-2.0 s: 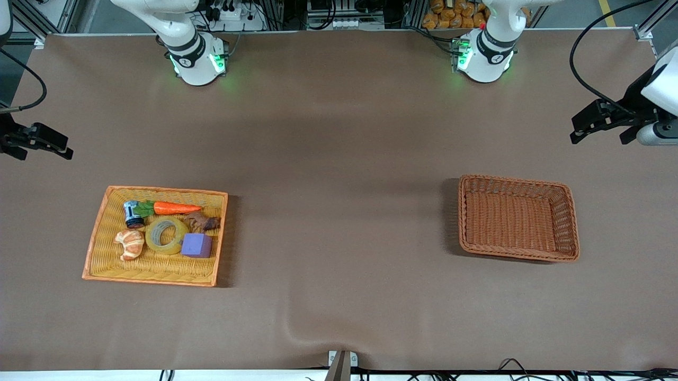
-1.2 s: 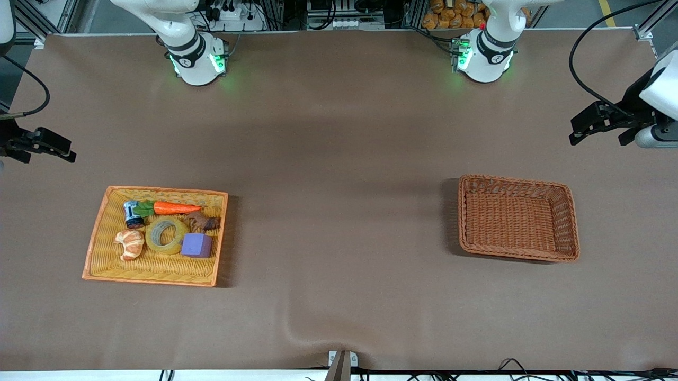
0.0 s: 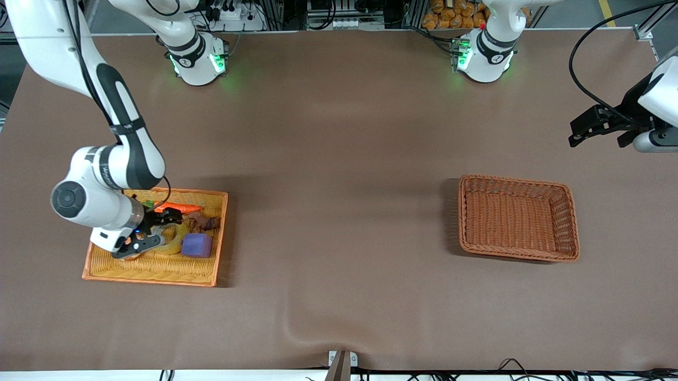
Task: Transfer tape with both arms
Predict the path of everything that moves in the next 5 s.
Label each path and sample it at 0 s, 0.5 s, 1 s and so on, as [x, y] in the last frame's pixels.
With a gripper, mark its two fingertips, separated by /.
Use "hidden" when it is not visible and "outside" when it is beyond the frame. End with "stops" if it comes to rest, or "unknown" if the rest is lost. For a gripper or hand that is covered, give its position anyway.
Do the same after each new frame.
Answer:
yellow tape roll: [166, 235] [166, 235] [166, 235] [164, 233] [172, 227] [258, 215] [337, 203] stops
robot's left gripper: [573, 144]/[617, 143] [573, 144]/[618, 143] [573, 144]/[618, 143] [572, 145]/[616, 145] [572, 145]/[616, 145] [572, 145]/[616, 145] [566, 151]/[609, 151] [552, 160]/[593, 160] [503, 175]/[542, 179] [424, 184]/[459, 186] [367, 190]/[398, 188]
robot's right gripper: [149, 231]/[177, 221] [157, 229]/[184, 219] [173, 228]/[187, 222] [177, 226]/[183, 223] [170, 224]/[177, 221] [274, 211]/[281, 210] [348, 200]/[355, 200] [340, 207]/[358, 208] [240, 218]/[272, 223] [127, 192]/[163, 196] [31, 159]/[73, 156]

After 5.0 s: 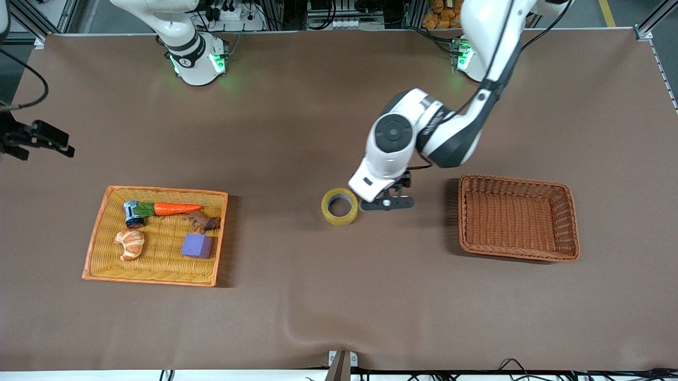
yellow tape roll: [339, 206] [339, 206] [339, 206] [339, 207] [341, 215] [357, 230] [415, 232] [487, 222] [511, 213] [520, 212] [521, 215]
robot's left gripper: [362, 190]/[394, 188] [340, 200]/[369, 196] [339, 203]/[367, 199] [344, 206]/[361, 203] [349, 207]/[356, 207] [368, 229]/[376, 227] [432, 233]/[440, 232] [508, 222]/[517, 223] [531, 214]/[538, 216] [535, 213]/[542, 215] [545, 224]/[574, 234]

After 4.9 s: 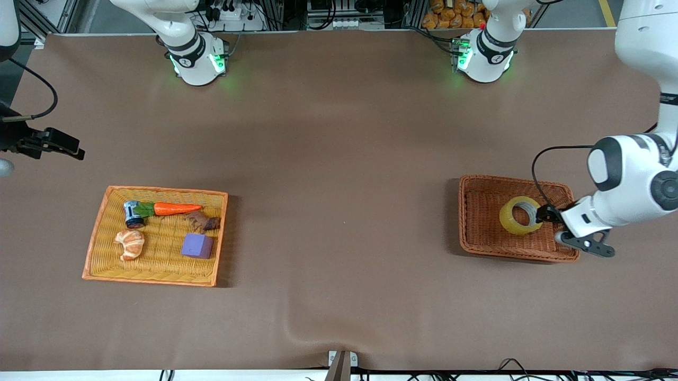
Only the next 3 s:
robot's left gripper: [539, 221]/[563, 229] [561, 226]/[596, 237] [560, 204]/[601, 208] [569, 183]/[613, 185] [577, 158]/[622, 158] [579, 151]/[624, 150] [578, 150]/[624, 149]

